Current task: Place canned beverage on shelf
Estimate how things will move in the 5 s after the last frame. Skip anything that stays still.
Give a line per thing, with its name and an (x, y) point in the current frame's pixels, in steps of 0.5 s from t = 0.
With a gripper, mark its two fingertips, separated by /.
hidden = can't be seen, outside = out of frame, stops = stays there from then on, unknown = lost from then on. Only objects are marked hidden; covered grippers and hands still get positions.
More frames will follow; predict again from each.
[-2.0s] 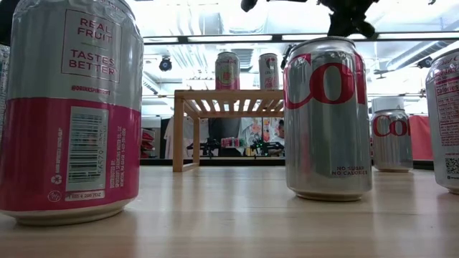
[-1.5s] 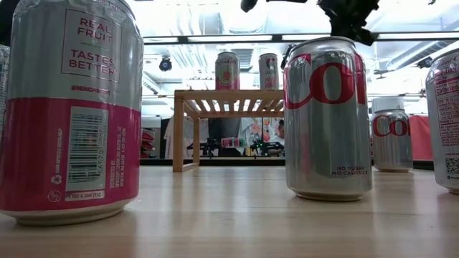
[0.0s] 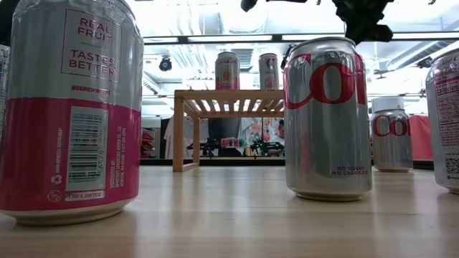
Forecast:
robot's right gripper: (344, 52)/(344, 52) (341, 48)/(341, 48) (326, 49)/(326, 49) (325, 42)/(325, 42) (319, 46)/(319, 46) (325, 50)/(325, 50) (322, 42)/(322, 42) (323, 39)/(323, 39) (327, 38)/(327, 38) (353, 46)/(353, 46) (348, 48)/(348, 48)

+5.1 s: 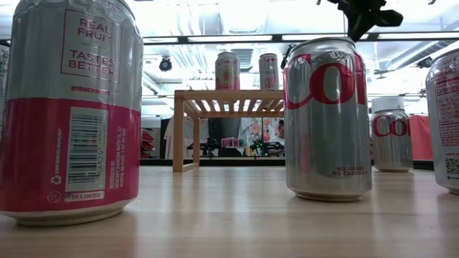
slim white Celsius can: hidden hidden hidden hidden hidden hidden hidden hidden (125, 72) (171, 17) (196, 23)
robot's left gripper: outside outside (80, 34)/(81, 34) (78, 47)/(96, 45) (67, 58)/(92, 60) (66, 68)/(90, 71) (67, 79)/(92, 82) (73, 78)/(94, 80) (113, 27)/(132, 20) outside outside
robot's right gripper: (349, 47)/(349, 47) (343, 44)/(343, 44) (338, 42)/(338, 42) stops

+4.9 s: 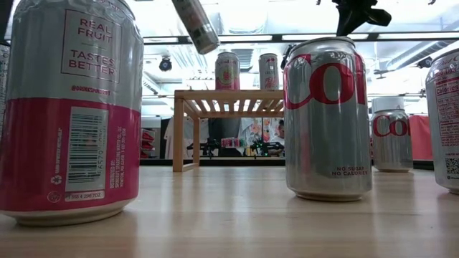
slim white Celsius can: (194, 19) (204, 39) (205, 43) (205, 48) (207, 52) (210, 56) (211, 56) (210, 55) (210, 46) (213, 31) (214, 24)
robot's left gripper: outside (191, 11)/(206, 3) (194, 21)/(210, 14) (194, 21)/(210, 14) (195, 25)/(212, 18) (199, 30)/(216, 24) (198, 31)/(217, 24) (200, 30)/(216, 24) (196, 20)/(212, 12) (200, 5)/outside outside
robot's right gripper: (337, 42)/(337, 42) (337, 42)/(337, 42) (337, 42)/(337, 42) (337, 42)/(337, 42) (337, 42)/(337, 42) (337, 42)/(337, 42) (337, 42)/(337, 42) (336, 31)/(336, 31) outside outside (240, 9)/(240, 9)

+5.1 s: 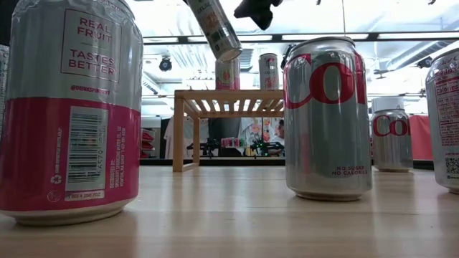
slim white Celsius can: (214, 23) (211, 25) (211, 24) (216, 20) (231, 7) (245, 0) stops
robot's right gripper: (239, 9)/(239, 11) (232, 5)/(231, 24) (218, 11)/(217, 31) outside/(206, 19) outside/(215, 6) outside outside outside outside outside outside

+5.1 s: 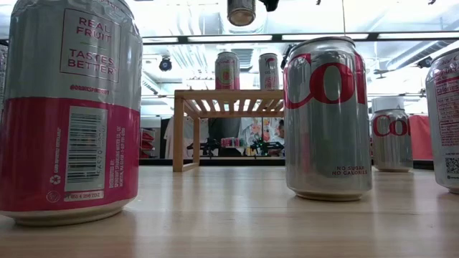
slim white Celsius can: (242, 0) (203, 12) (202, 32) (200, 52) (200, 61) stops
robot's left gripper: outside outside (196, 20)/(208, 10) (202, 29)/(213, 20) (200, 42)/(210, 32) (199, 46)/(209, 36) (200, 50)/(213, 39) (197, 44)/(210, 32) (185, 27)/(197, 13) (178, 10)/outside (192, 43)/(192, 42)

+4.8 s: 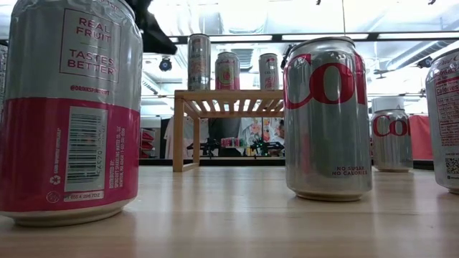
robot's left gripper: (179, 40)/(180, 39) (198, 50)/(198, 50) (204, 57)/(204, 57) (205, 60)/(205, 60) (174, 63)/(174, 63) (183, 58)/(183, 58) (193, 53)/(193, 53) (193, 17)/(193, 17) outside outside outside

